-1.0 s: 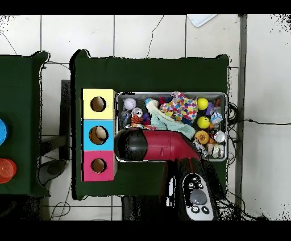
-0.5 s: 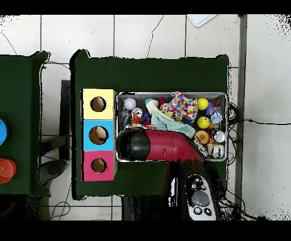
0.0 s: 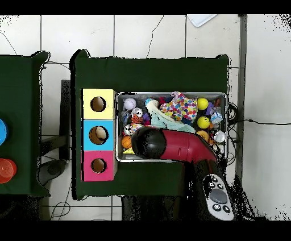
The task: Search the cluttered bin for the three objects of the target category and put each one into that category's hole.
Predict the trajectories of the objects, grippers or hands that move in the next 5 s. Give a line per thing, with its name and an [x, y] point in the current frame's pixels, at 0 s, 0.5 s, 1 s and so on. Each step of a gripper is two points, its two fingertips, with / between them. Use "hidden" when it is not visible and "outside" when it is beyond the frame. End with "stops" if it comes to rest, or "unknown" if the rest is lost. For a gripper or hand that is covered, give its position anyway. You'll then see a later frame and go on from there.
gripper: [148, 134]/[158, 134] [158, 133]/[167, 133] [165, 125]/[174, 125] [178, 118]/[187, 119] [195, 125]/[204, 126] [204, 121]/[214, 123] [196, 119]/[205, 120] [194, 119]/[203, 120] [191, 118]/[200, 118] [191, 113]/[200, 114] [190, 102]/[200, 102]

